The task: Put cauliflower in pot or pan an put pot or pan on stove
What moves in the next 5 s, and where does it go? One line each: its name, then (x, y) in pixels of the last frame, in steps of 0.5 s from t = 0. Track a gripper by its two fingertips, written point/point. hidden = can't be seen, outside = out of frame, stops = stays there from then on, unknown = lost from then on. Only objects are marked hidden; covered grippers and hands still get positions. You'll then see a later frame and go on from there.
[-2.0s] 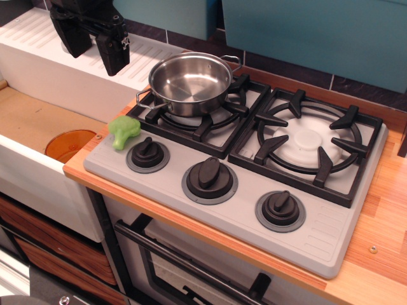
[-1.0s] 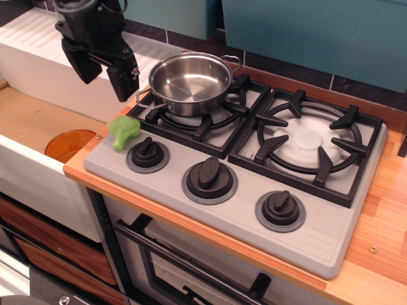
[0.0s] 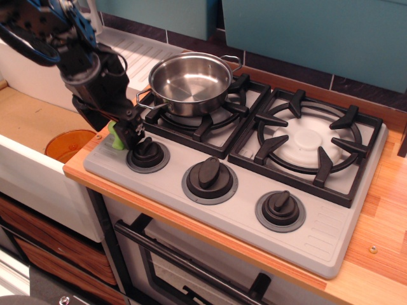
green toy cauliflower: (124, 131) (119, 132) (113, 133) (111, 77) (135, 41) (162, 59) (172, 79) (172, 84) (172, 89) stops
black robot gripper: (99, 130)/(132, 148) (104, 131)/(131, 146) (108, 132)/(130, 144) (104, 78)/(129, 91) (129, 44)/(155, 56) (154, 60)/(179, 72) (152, 67)/(190, 85) (162, 59)/(203, 78) (172, 51)/(216, 71) (181, 77)/(224, 97) (184, 102)/(228, 122)

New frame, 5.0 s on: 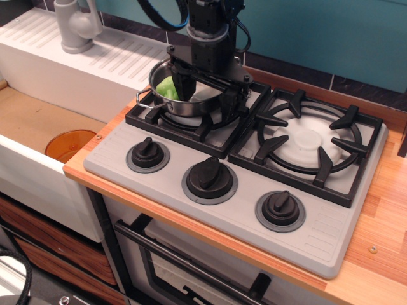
green toy cauliflower: (172, 89) (172, 90) (169, 93) (162, 49) (197, 39) (238, 48) (261, 98) (279, 122) (282, 128) stops
steel pot with two handles: (190, 84) (189, 84) (182, 86) (174, 46) (209, 36) (249, 44) (275, 89) (294, 111) (299, 118) stops
black robot gripper: (184, 102)/(228, 122) (198, 105)/(219, 116) (206, 97)/(216, 102) (204, 57)/(215, 63) (243, 50)/(253, 56) (286, 59)/(296, 65) (310, 105)/(319, 111) (326, 127)/(336, 134) (319, 135)/(345, 147) (311, 113)/(356, 134) (308, 97)/(363, 123)

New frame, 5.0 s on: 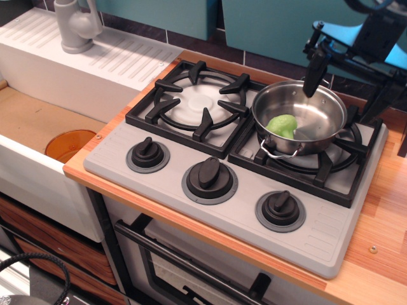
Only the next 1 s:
black robot gripper: (308, 97)/(363, 123) (257, 71)/(311, 93) (211, 61)/(254, 80)

